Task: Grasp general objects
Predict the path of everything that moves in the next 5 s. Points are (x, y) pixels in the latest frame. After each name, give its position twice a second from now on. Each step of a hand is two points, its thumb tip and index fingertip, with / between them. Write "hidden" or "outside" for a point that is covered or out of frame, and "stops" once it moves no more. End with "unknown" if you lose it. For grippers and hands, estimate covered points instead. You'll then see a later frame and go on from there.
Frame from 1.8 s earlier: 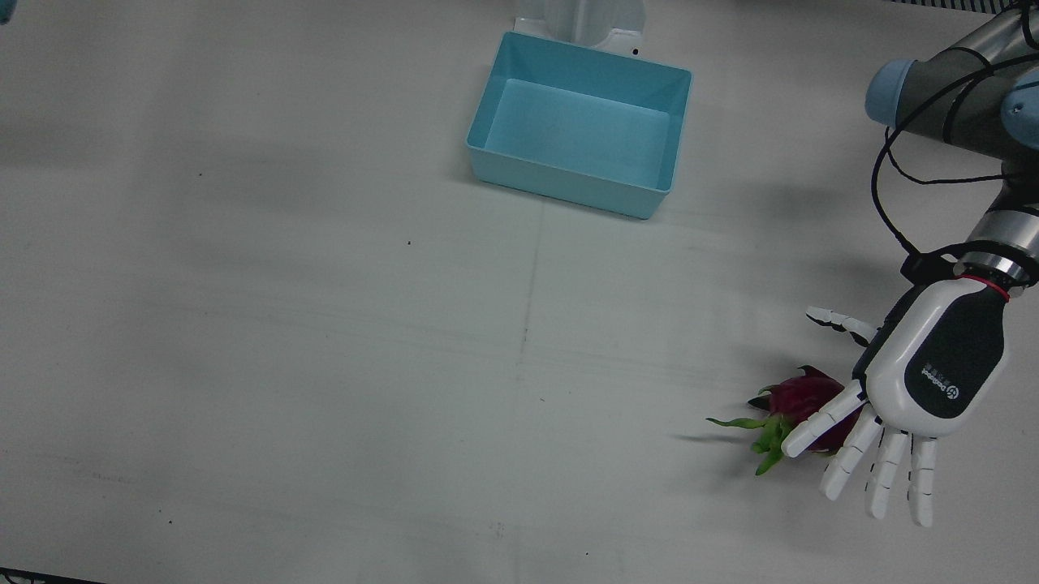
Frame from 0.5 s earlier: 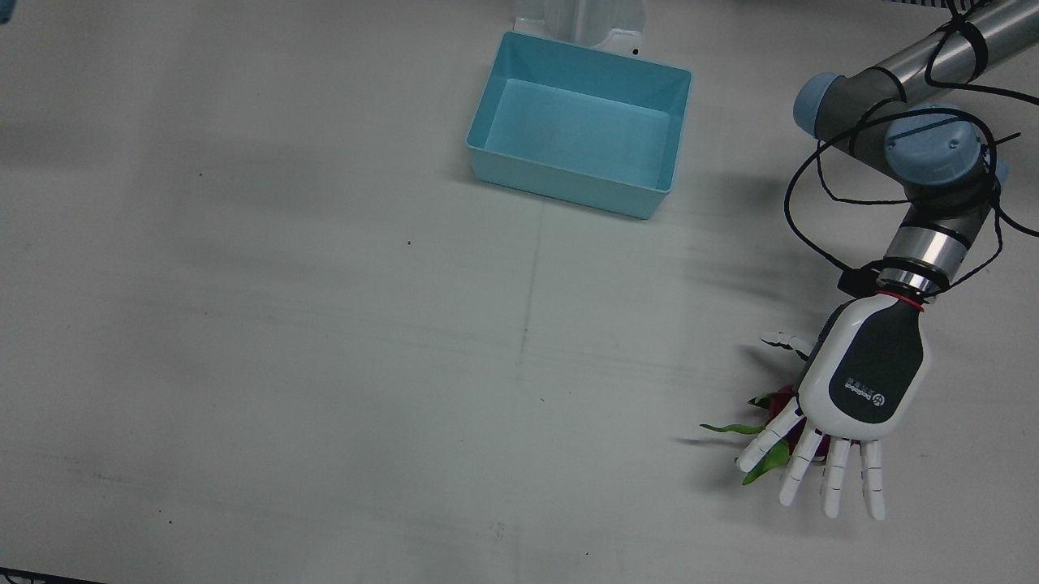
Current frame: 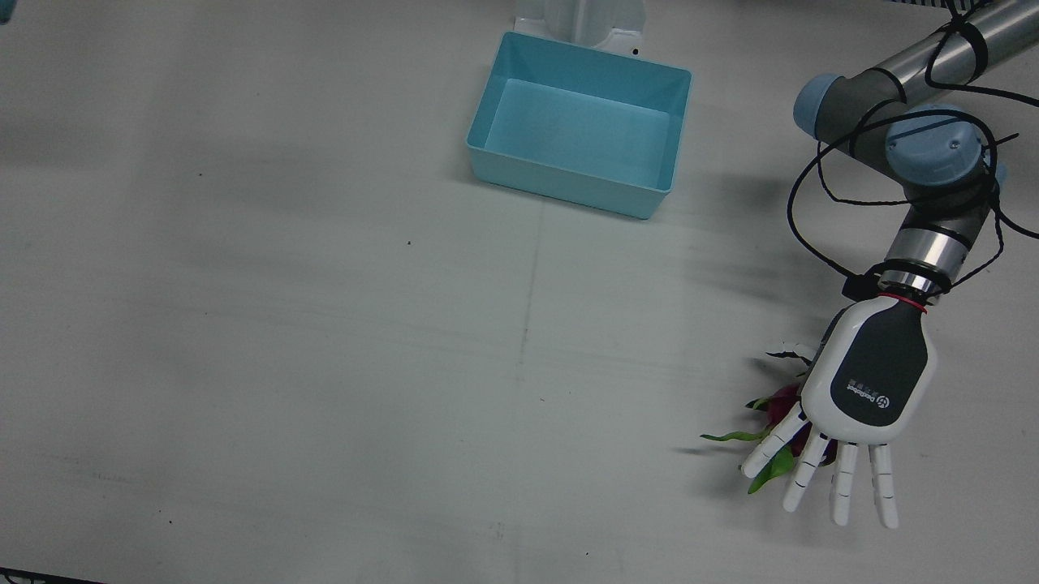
dragon fruit: (808, 419) (813, 412) (817, 405) (822, 399) (829, 395) (830, 394) (830, 394) (830, 394) (831, 393) (833, 389) (836, 385)
five-fingered robot hand: (769, 352)/(747, 472) (765, 359)/(755, 464) (760, 367)/(764, 455) (755, 373)/(766, 439) (751, 376)/(754, 409) (742, 331)/(733, 430) (742, 295)/(720, 450) (769, 300)/(734, 445) (788, 304)/(747, 443) (798, 305)/(758, 444) (808, 306)/(770, 444)

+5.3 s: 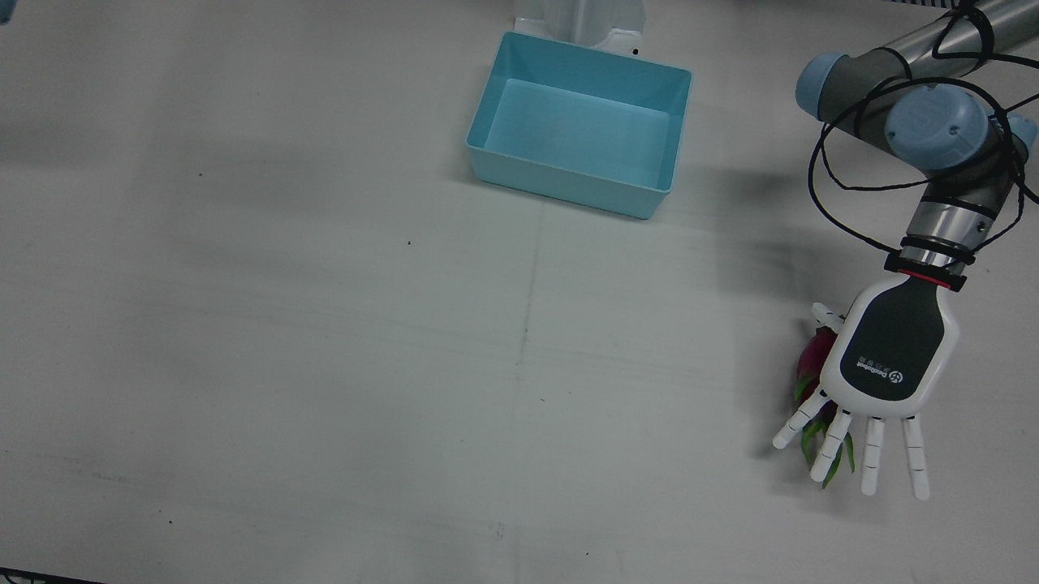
dragon fruit: (838, 383) (844, 369) (849, 353) (851, 334) (851, 317) (849, 304) (739, 187) (612, 55) (579, 31) (570, 36) (577, 63)
five-fingered robot hand: (815, 307)/(778, 444) (813, 303)/(805, 413) (810, 314)/(817, 390) (807, 336)/(817, 374) (802, 337)/(814, 356) (796, 317)/(808, 334) (687, 183)/(693, 197) (562, 32)/(561, 44) (517, 2)/(481, 8) (510, 22)/(446, 23) (590, 144)/(564, 154)

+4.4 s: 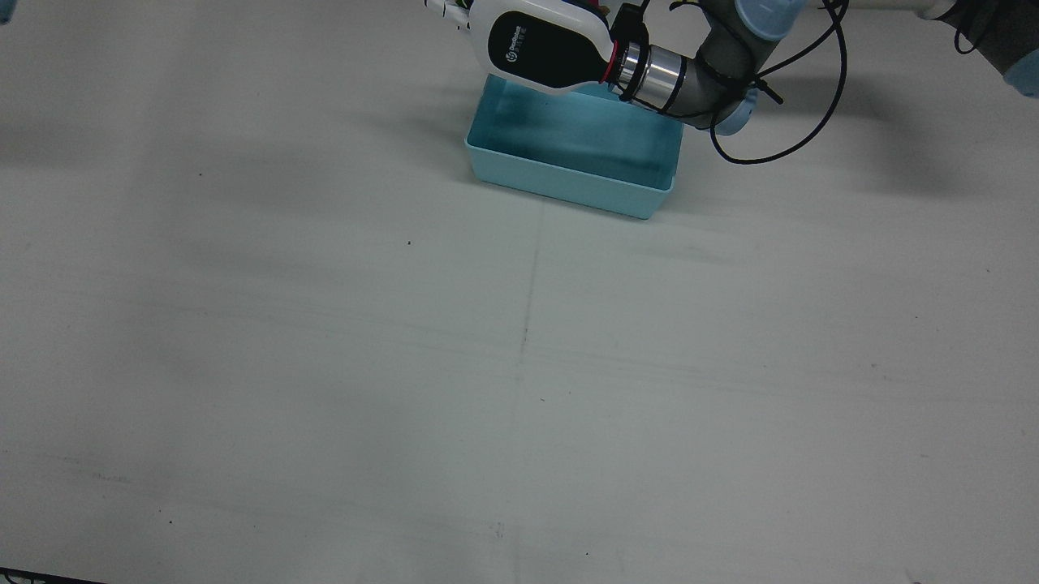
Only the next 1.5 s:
dragon fruit: (568, 31) (576, 59) (583, 86) (589, 110)
five-fingered robot hand: (495, 0)/(425, 0) (576, 123)/(543, 131) (657, 245)/(661, 262) (727, 352)/(763, 376)

